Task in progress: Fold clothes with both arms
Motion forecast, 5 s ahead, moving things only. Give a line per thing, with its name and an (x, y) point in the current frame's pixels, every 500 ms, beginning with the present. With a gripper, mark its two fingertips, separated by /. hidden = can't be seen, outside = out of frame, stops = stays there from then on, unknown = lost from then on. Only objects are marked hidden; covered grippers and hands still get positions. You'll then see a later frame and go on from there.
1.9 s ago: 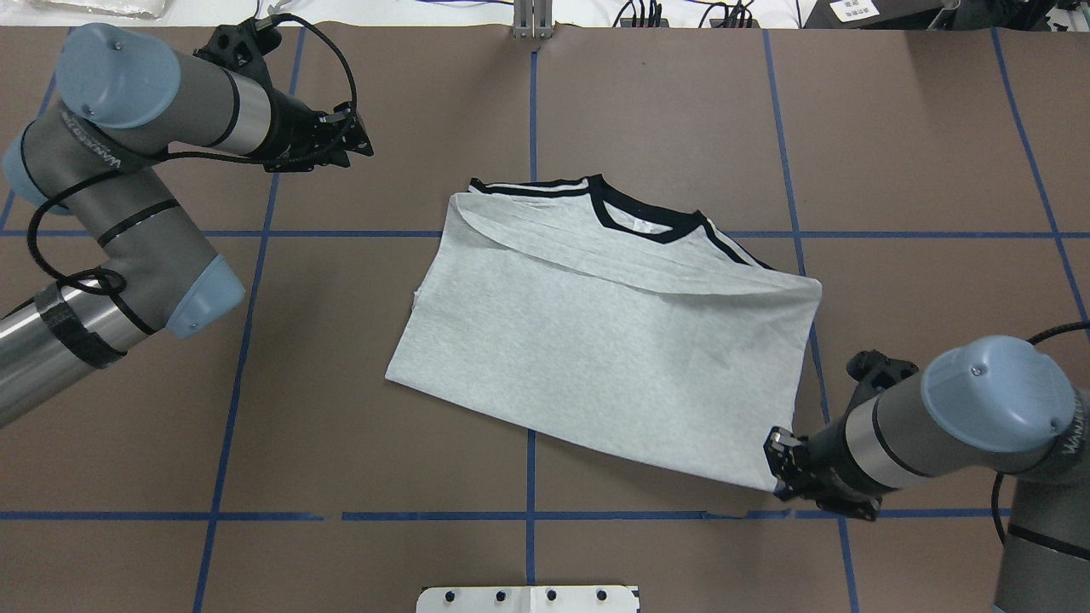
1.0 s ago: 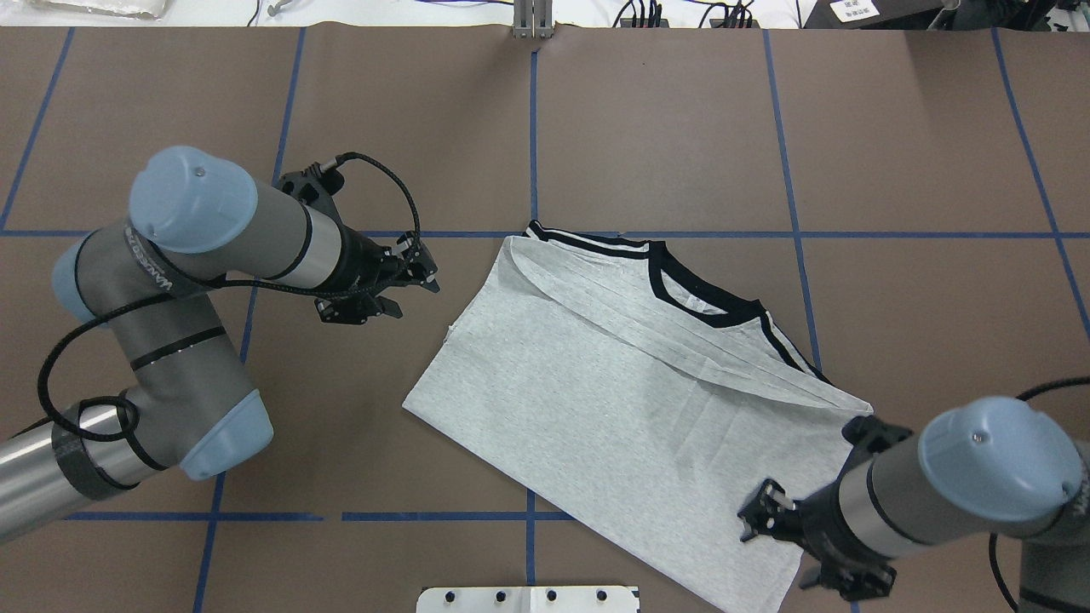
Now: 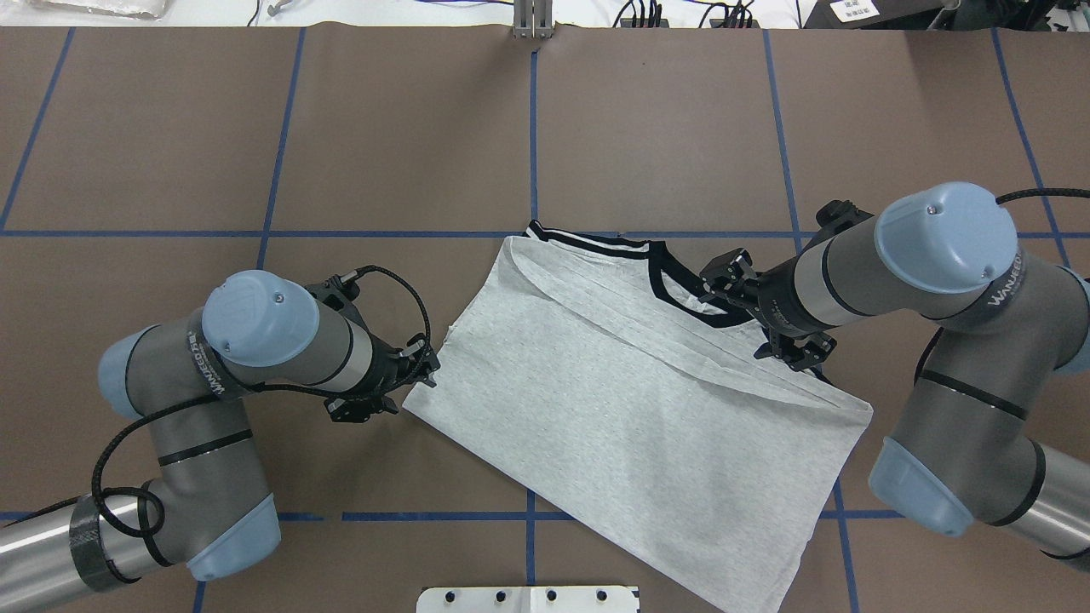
grey T-shirt with black trim: (647, 398) (647, 398) (647, 398) (642, 397) (602, 382) (549, 330) (521, 280) stops
robot's left gripper: (397, 406)/(432, 382) (400, 423)/(433, 400) (403, 420)/(431, 400) (406, 394)/(408, 393) (380, 317)/(381, 316) (386, 176)/(387, 175) (422, 91)/(424, 91) (414, 89)/(437, 75) (369, 129)/(397, 112) (355, 142)/(383, 125) (355, 147)/(384, 129)
robot's right gripper: (705, 300)/(755, 350) (704, 297)/(754, 348) (704, 298)/(755, 348) (704, 299)/(755, 349) (703, 298)/(753, 348) (703, 297)/(753, 348) (701, 296)/(751, 347) (673, 286)/(723, 335) (610, 328)/(671, 356) (583, 370)/(649, 365) (587, 381)/(649, 362)

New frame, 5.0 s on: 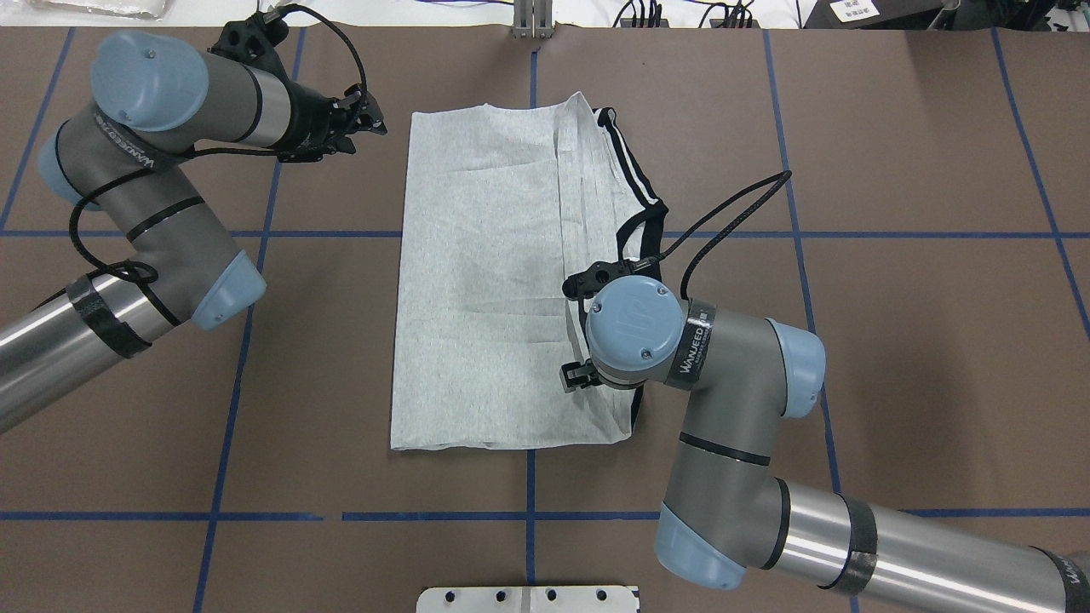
robot's left gripper: (355, 147)/(384, 129) (356, 147)/(385, 128) (356, 147)/(385, 128) (337, 157)/(366, 138) (331, 165)/(360, 145) (332, 167)/(361, 147) (338, 172)/(367, 152) stops
robot's right gripper: (589, 381)/(650, 362) (639, 358)/(696, 331) (676, 326)/(733, 297) (603, 285)/(662, 262) (568, 259)/(624, 240) (622, 219)/(676, 200) (631, 200)/(689, 189) (625, 248)/(685, 268) (591, 320)/(636, 367) (603, 366)/(645, 417) (597, 385)/(637, 438)

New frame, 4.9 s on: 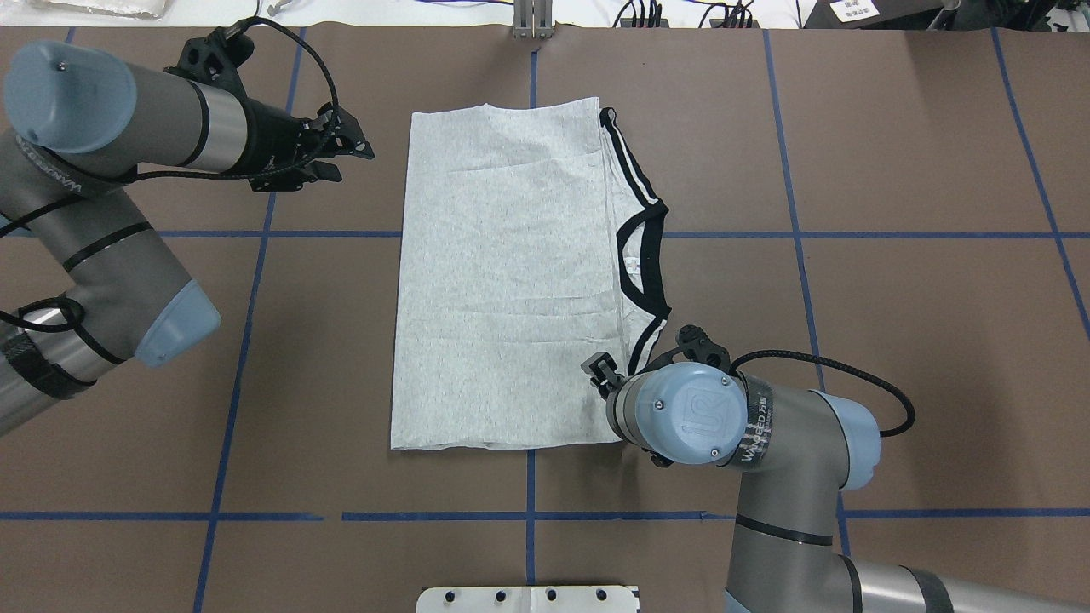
grey T-shirt with black trim: (518, 278) (518, 278) (518, 278) (518, 278) (521, 282) (525, 291) (529, 296) stops
robot's left gripper: (342, 174)/(372, 153) (337, 176)/(367, 156) (336, 177)/(366, 157) (336, 177)/(366, 157) (338, 178)/(368, 157) (367, 236)/(396, 213) (409, 377)/(437, 351) (410, 448)/(438, 422) (401, 484)/(430, 458) (399, 490)/(424, 467) (414, 479)/(416, 477)
robot's right gripper: (599, 383)/(639, 435) (594, 390)/(633, 442) (587, 392)/(624, 442) (595, 407)/(613, 430) (602, 418)/(605, 422) (606, 422)/(609, 427) (613, 428)/(616, 432) stops

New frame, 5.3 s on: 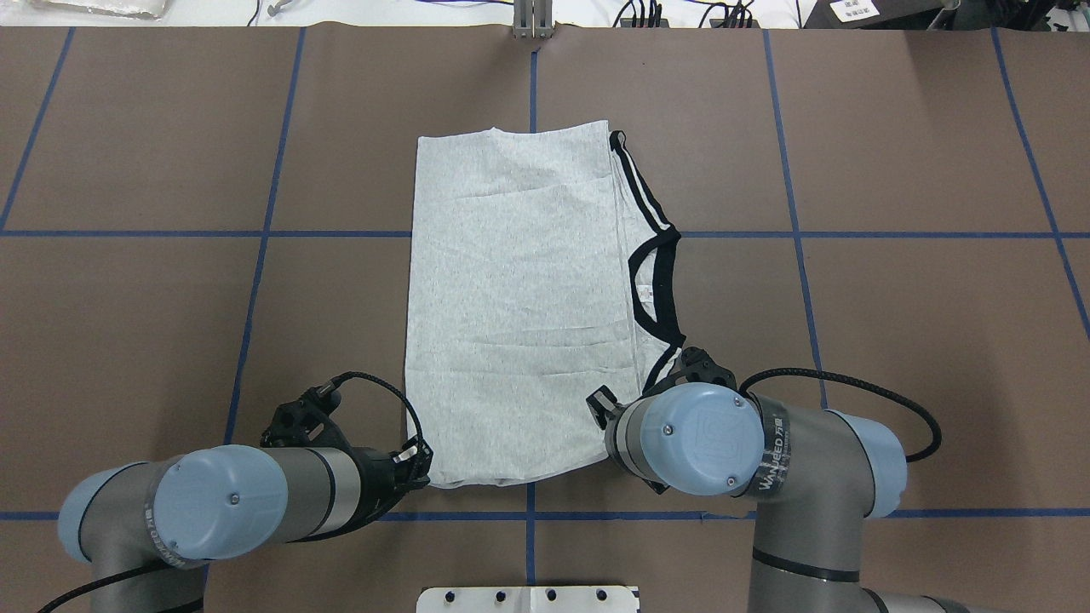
grey T-shirt with black trim: (531, 305) (544, 348) (548, 348) (549, 311) (552, 285) (550, 276) stops
robot's left gripper: (423, 479)/(424, 479) (430, 510)/(430, 509) (430, 474)/(431, 474) (440, 332)/(441, 331) (436, 247)/(437, 247) (444, 204)/(445, 203) (433, 163)/(436, 161) (392, 135)/(419, 118) (357, 123)/(387, 114) (213, 110)/(251, 114) (21, 97)/(79, 116)
robot's right gripper: (613, 437)/(616, 441) (621, 492)/(625, 496) (630, 454)/(634, 459) (646, 325)/(650, 329) (635, 255)/(638, 259) (617, 218)/(620, 222) (616, 177)/(630, 193) (652, 97)/(698, 134) (729, 96)/(784, 122) (872, 122)/(934, 132) (989, 156)/(1052, 160)

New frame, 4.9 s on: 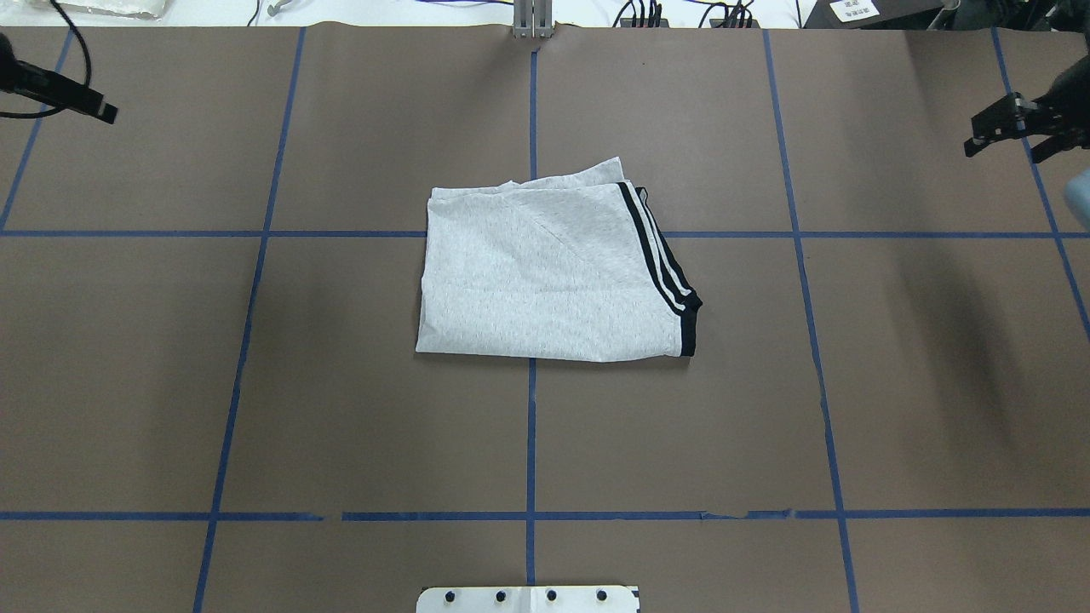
robot's left gripper: (62, 101)/(117, 117) outside outside outside outside outside outside outside outside outside outside
robot's right gripper: (966, 150)/(1028, 156) (1087, 157)/outside outside outside outside outside outside outside outside outside outside

